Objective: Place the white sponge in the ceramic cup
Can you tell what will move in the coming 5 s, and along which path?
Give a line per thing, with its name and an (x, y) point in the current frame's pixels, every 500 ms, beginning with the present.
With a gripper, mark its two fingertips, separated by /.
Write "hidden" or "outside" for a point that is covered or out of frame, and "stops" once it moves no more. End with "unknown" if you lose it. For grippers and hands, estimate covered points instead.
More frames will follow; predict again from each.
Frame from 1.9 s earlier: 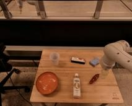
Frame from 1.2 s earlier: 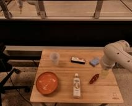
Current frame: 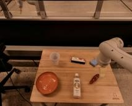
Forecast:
robot's right gripper: (101, 75)/(95, 57) (100, 74)/(94, 57) (100, 72)/(94, 56) (100, 71)/(94, 55) (99, 71)/(93, 55) (99, 70)/(93, 55) (99, 71)/(93, 56) (99, 70)/(93, 55) stops

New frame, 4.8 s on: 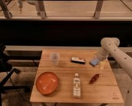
robot's right gripper: (99, 69)/(92, 55) (99, 69)/(92, 56) (98, 69)/(92, 56) (99, 70)/(93, 57) (99, 70)/(93, 57) (99, 70)/(93, 57) stops

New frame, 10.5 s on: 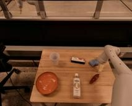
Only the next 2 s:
robot's right gripper: (98, 70)/(94, 59) (97, 69)/(94, 59) (97, 69)/(94, 59) (97, 68)/(94, 59) (96, 66)/(95, 61)

